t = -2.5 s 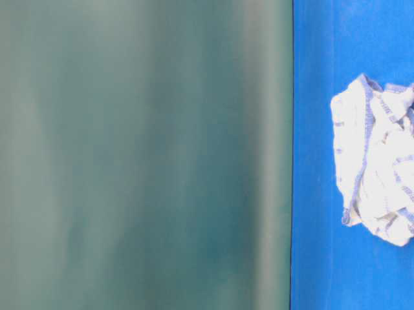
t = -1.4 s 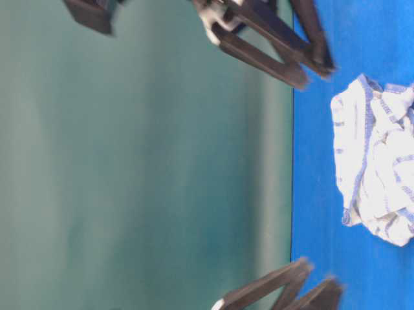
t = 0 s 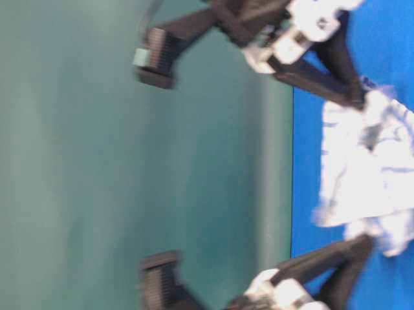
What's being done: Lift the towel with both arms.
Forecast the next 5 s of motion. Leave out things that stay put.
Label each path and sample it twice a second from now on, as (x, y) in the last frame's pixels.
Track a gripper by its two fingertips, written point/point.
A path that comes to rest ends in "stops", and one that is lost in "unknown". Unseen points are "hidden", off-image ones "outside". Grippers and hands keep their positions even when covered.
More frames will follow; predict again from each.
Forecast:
white towel with blue stripes: (369, 168) (242, 184) (118, 199) (103, 189) (180, 170) (295, 173) (369, 178) (369, 178) (365, 180) (354, 185) (344, 190)
left gripper: (370, 240)/(374, 243) (185, 281)/(188, 285) (44, 296)/(48, 300) (1, 289)/(2, 296) (3, 278)/(0, 302) (59, 275)/(62, 290) (163, 273)/(177, 282) (300, 270)/(334, 284) (360, 272)/(403, 279) (351, 275)/(376, 281) (341, 277)/(349, 282)
right gripper: (360, 107)/(365, 103) (169, 113)/(175, 110) (45, 115)/(52, 111) outside outside outside (141, 72)/(152, 65) (278, 54)/(298, 45) (344, 62)/(366, 54) (336, 70)/(351, 64) (328, 78)/(335, 74)

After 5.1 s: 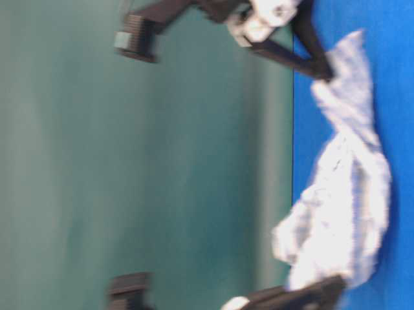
white towel with blue stripes: (342, 191) (234, 197) (127, 203) (84, 203) (213, 202) (343, 201) (372, 200) (372, 200) (372, 200) (369, 200) (332, 204)
left gripper: (339, 278)/(344, 282) (201, 288)/(205, 293) (62, 299)/(66, 303) (8, 301)/(11, 305) (31, 300)/(37, 305) (54, 300)/(63, 306) outside outside outside (379, 299)/(404, 306) (387, 301)/(393, 305)
right gripper: (327, 79)/(332, 76) (180, 82)/(185, 79) (33, 85)/(39, 82) outside outside (31, 68)/(45, 66) (145, 87)/(159, 84) (277, 106)/(295, 102) (362, 113)/(386, 111) (396, 116)/(412, 113) (339, 119)/(345, 116)

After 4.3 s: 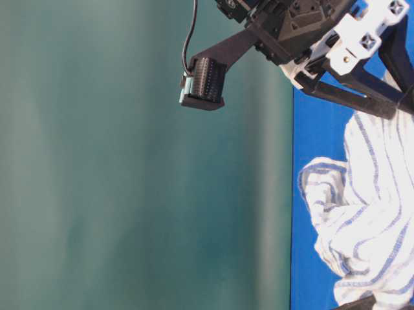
white towel with blue stripes: (372, 200) (366, 200) (278, 210) (160, 213) (73, 210) (72, 210) (256, 179) (370, 158) stops
left gripper: (374, 298)/(411, 307) (387, 301)/(393, 305) outside outside outside outside outside (74, 300)/(81, 306) (223, 294)/(234, 302) (315, 292)/(338, 301) (342, 293)/(358, 301)
right gripper: (391, 115)/(413, 112) (404, 118)/(410, 114) (236, 122)/(242, 118) (67, 117)/(71, 113) outside outside outside (51, 72)/(64, 70) (201, 82)/(213, 76) (315, 90)/(334, 86) (350, 93)/(364, 89)

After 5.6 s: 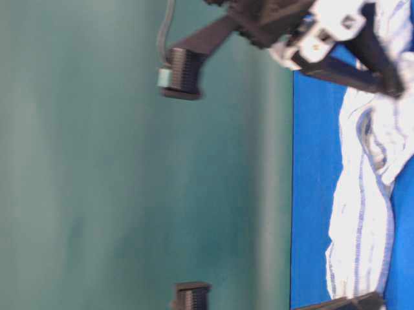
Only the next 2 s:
white towel with blue stripes: (370, 161) (276, 164) (130, 165) (74, 161) (82, 159)
left gripper: (376, 294)/(383, 300) (219, 292)/(223, 298) (94, 300)/(98, 305) (43, 297)/(46, 303) (18, 294)/(30, 301)
right gripper: (396, 96)/(402, 92) (198, 105)/(203, 101) (27, 92)/(32, 89) outside outside

